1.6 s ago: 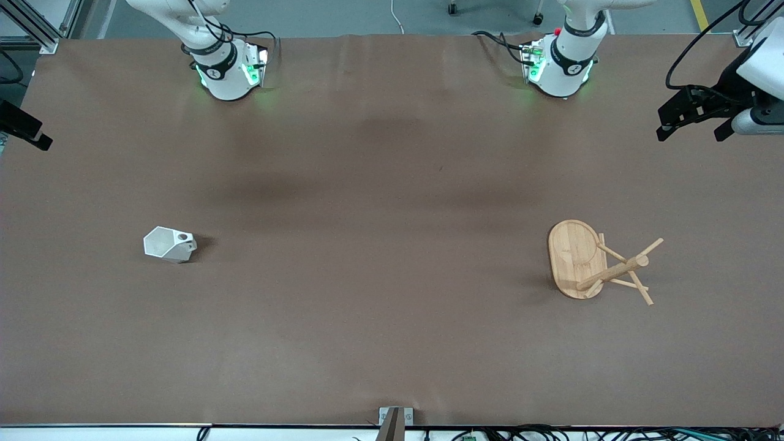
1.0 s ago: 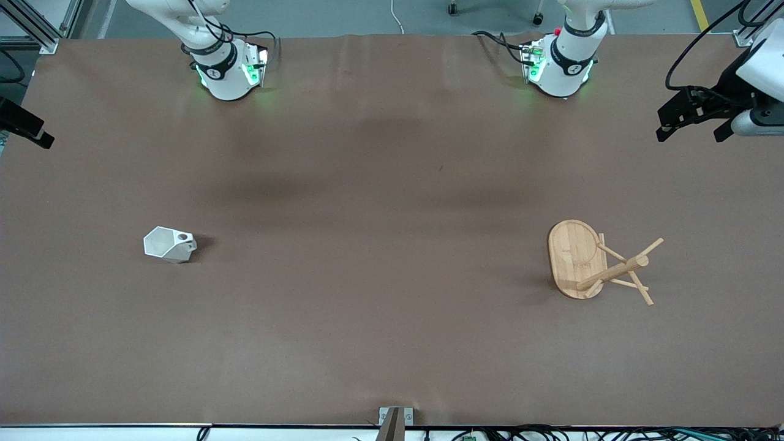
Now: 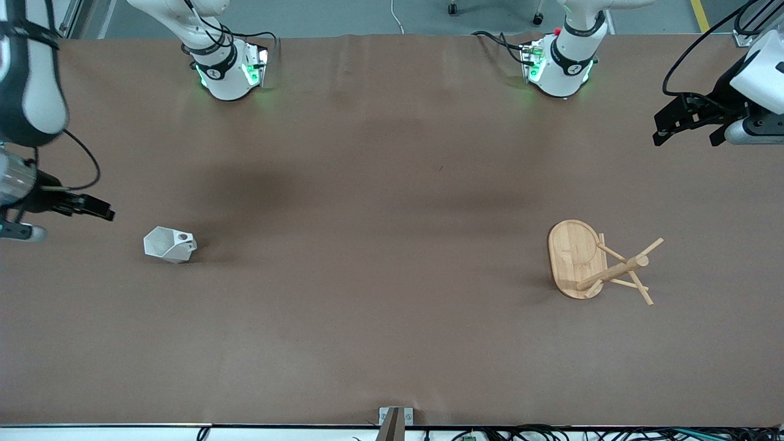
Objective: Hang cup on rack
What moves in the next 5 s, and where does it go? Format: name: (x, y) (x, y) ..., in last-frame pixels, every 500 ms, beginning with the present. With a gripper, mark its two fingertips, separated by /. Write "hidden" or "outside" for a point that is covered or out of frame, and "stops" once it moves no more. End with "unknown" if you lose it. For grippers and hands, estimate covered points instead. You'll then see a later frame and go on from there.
white faceted cup: (169, 245) (169, 245) (169, 245) (169, 245) (169, 245) (165, 242) (194, 227) (270, 206) (313, 179) (344, 155) (350, 150)
robot's left gripper: (657, 142)/(710, 142) (654, 146)/(706, 146) (656, 147)/(708, 146) (656, 147)/(707, 147) (659, 152)/(710, 151) (658, 151)/(709, 150) (570, 154)/(618, 164) (478, 132)/(515, 162) (408, 117)/(435, 155) (359, 108)/(381, 145) (363, 115)/(383, 151)
robot's right gripper: (70, 210)/(107, 215) (117, 237)/(151, 239) (132, 244)/(163, 244) (139, 245)/(161, 245) (152, 245)/(157, 245) (149, 242)/(151, 242) (174, 230)/(177, 230) (261, 208)/(263, 208) (309, 182)/(310, 181) (344, 158)/(345, 157) (349, 154)/(350, 154)

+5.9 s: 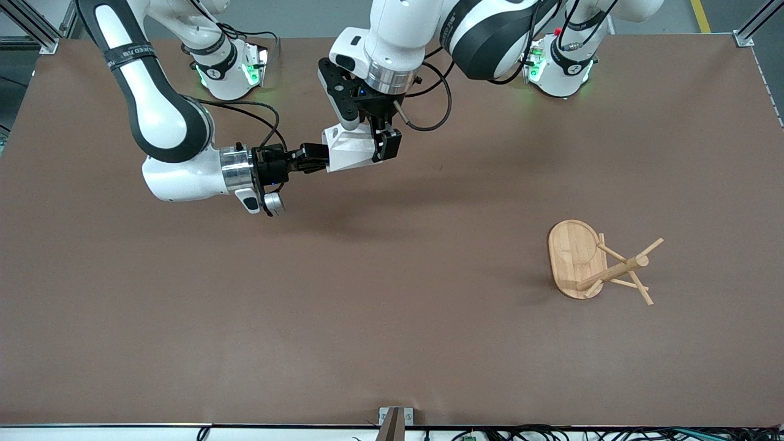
white faceted cup: (352, 147) (352, 147) (352, 147) (360, 157) (399, 189) (467, 223) (510, 238) (529, 238) (545, 240) (561, 242) (574, 245)
robot's left gripper: (358, 124)/(376, 159) (360, 132)/(372, 160) (360, 134)/(371, 161) (362, 137)/(373, 164) (403, 167)/(420, 194) (465, 198)/(494, 218) (506, 210)/(539, 223) (518, 211)/(550, 221) (539, 212)/(569, 220) (551, 217)/(580, 227) (565, 222)/(594, 233)
robot's right gripper: (350, 153)/(351, 152) (351, 152)/(352, 151) (351, 152)/(351, 151) (343, 157)/(345, 147) (271, 176)/(277, 164) (152, 191)/(176, 193) (25, 176)/(69, 185) (7, 129)/(54, 141) (6, 138)/(51, 151) (5, 142)/(53, 151) outside/(49, 150)

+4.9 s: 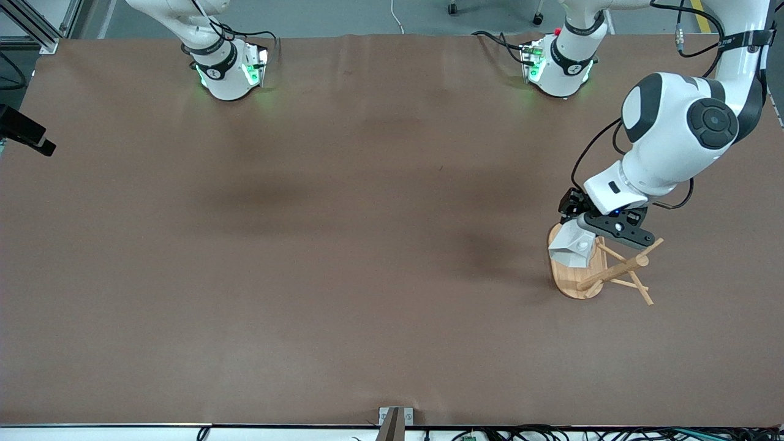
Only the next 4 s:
white faceted cup: (573, 244) (576, 247) (579, 250) (585, 254) (591, 262) (597, 270) stops
robot's left gripper: (564, 222)/(593, 233) (564, 225)/(593, 236) (571, 228)/(600, 238) (575, 229)/(604, 239) (573, 231)/(600, 240) (578, 232)/(608, 240) (585, 235)/(623, 245) (611, 202)/(654, 210) (671, 178)/(726, 185)

